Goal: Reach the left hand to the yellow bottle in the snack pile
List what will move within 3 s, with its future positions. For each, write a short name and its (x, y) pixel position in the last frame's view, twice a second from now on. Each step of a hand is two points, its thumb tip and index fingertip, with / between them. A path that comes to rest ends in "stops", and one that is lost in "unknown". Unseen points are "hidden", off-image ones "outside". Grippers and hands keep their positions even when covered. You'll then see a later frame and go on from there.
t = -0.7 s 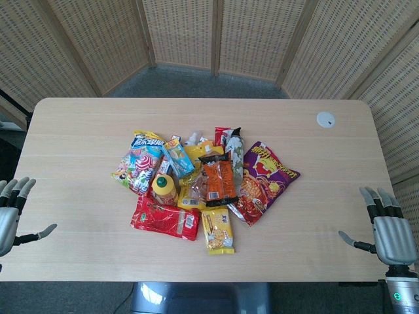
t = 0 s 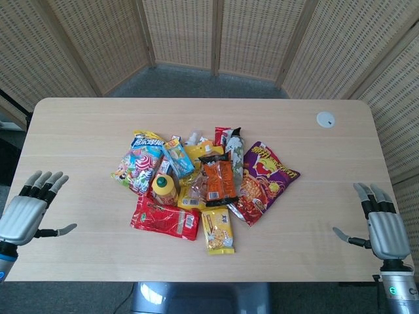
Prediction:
yellow bottle with green cap: (166, 190) (166, 190) (166, 190) (166, 190) (167, 190) (162, 187) (152, 167)
left hand: (76, 225)/(67, 177) (126, 207)/(119, 162) (155, 204)/(145, 161) (174, 201)/(166, 160) (171, 203)/(172, 169) (164, 199)/(162, 173) (156, 181)/(152, 153)
right hand: (333, 228)/(355, 184) (331, 230)/(352, 185) (332, 230)/(352, 186) (332, 231)/(351, 186) (331, 231)/(350, 186) (330, 232)/(348, 187) (325, 234)/(343, 188)

